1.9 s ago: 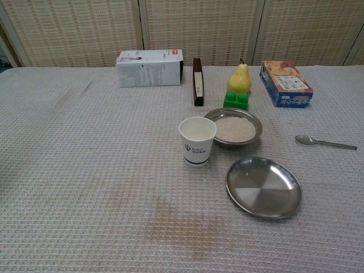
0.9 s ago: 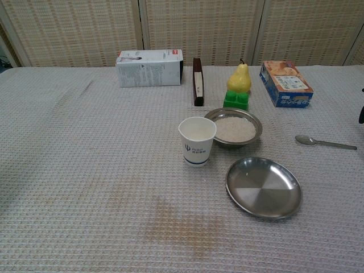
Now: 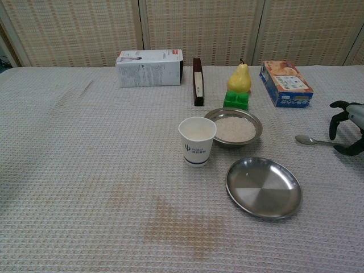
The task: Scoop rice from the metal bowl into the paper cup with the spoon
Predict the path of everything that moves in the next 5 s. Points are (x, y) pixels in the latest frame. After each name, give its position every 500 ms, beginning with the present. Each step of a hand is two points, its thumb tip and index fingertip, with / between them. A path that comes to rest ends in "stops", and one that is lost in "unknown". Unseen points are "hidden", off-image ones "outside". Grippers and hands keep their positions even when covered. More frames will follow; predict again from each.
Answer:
translucent grey plastic spoon: (325, 143) (325, 143) (325, 144) (325, 143) (321, 125) (293, 100) (264, 101) (251, 113) (245, 122) (250, 126) (258, 126)
five-fingered robot hand: (334, 147)/(332, 139) (328, 147)/(326, 140) (324, 148)/(325, 143) (324, 146)/(325, 141) (321, 129)/(322, 123) (296, 104)/(295, 98) (268, 104)/(266, 98) (256, 116)/(252, 110) (250, 125)/(247, 119) (252, 129)/(252, 124) (258, 130)/(259, 125)

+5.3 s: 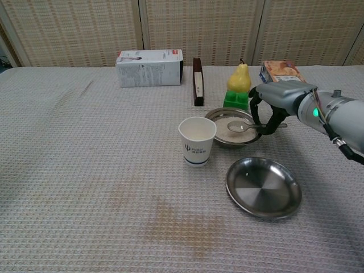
translucent grey plastic spoon: (257, 126) (243, 108) (229, 106) (218, 111) (215, 111) (216, 108) (208, 101) (223, 119) (258, 165) (265, 185) (266, 185)
five-fingered robot hand: (257, 130)/(258, 125) (244, 111)/(245, 106) (230, 109)/(230, 104) (222, 113)/(221, 107) (220, 113)/(217, 106) (219, 111)/(215, 105) (211, 105)/(206, 99) (230, 119)/(226, 113) (262, 168)/(259, 161) (270, 185)/(264, 177) (271, 176)/(254, 165)

